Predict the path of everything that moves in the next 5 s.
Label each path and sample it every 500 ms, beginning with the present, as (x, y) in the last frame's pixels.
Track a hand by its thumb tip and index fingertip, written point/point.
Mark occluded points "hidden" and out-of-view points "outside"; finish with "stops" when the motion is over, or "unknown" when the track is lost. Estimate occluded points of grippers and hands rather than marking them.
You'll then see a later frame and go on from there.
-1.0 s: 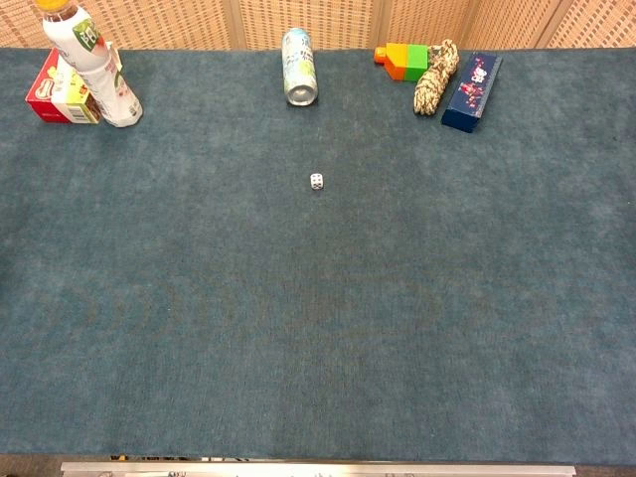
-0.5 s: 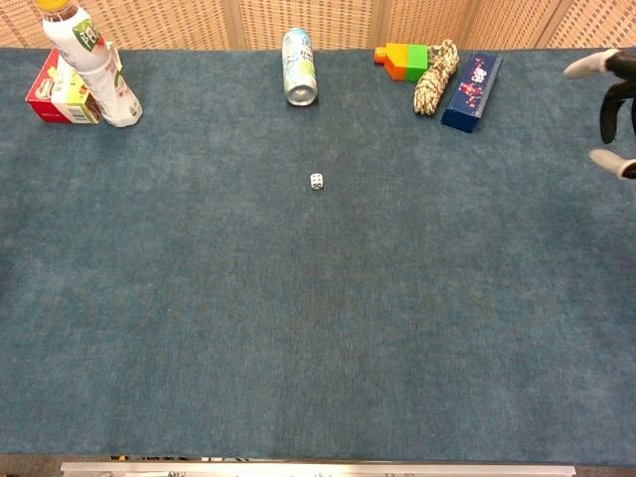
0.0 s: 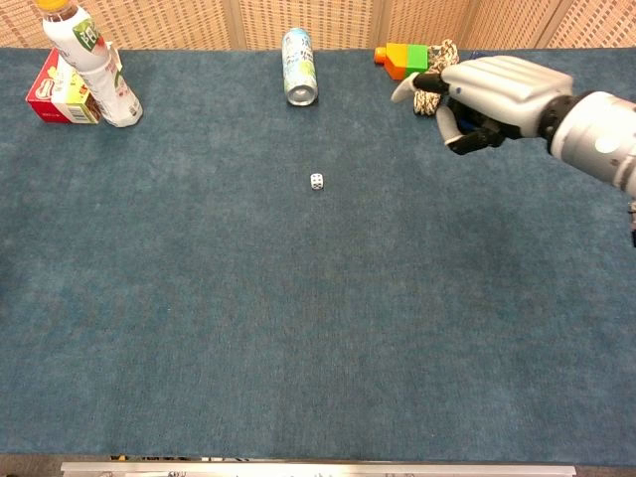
small white die: (317, 181) (317, 181) (317, 181) (317, 181) (319, 184) (328, 192) (328, 192) (335, 193) (343, 199) stops
robot hand: (441, 110)/(394, 99) (359, 120)/(327, 118) (336, 141)/(315, 150) (331, 156)/(312, 166) (331, 170)/(312, 178) (338, 173)/(316, 184) (335, 176)/(315, 187) (348, 178)/(327, 189) (371, 168)/(345, 179) (470, 119)/(440, 100) outside

